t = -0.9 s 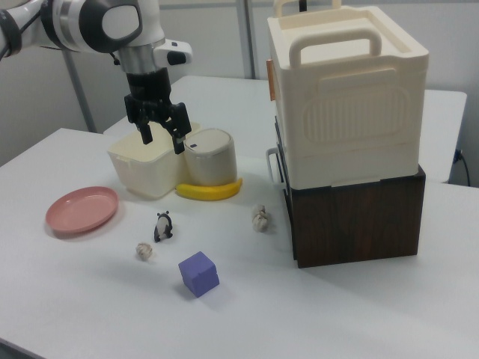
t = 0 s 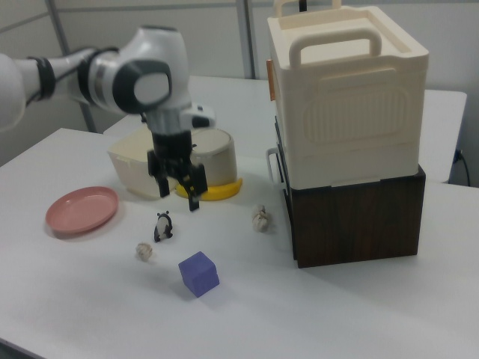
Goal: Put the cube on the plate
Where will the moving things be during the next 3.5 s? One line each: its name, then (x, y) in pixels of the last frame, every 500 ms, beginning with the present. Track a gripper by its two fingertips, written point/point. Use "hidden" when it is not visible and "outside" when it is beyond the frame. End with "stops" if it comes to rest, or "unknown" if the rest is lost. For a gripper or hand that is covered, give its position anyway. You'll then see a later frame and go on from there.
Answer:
purple cube: (199, 274) (201, 275) (203, 277) (183, 263) (139, 234) (96, 205) (81, 200) (83, 209)
gripper: (195, 211)/(168, 198) (213, 255)/(187, 239) (225, 285)/(200, 270) (222, 279)/(208, 271) (169, 206)/(159, 198) (100, 196)/(94, 188) (97, 192)/(86, 179) (138, 151)/(111, 145)

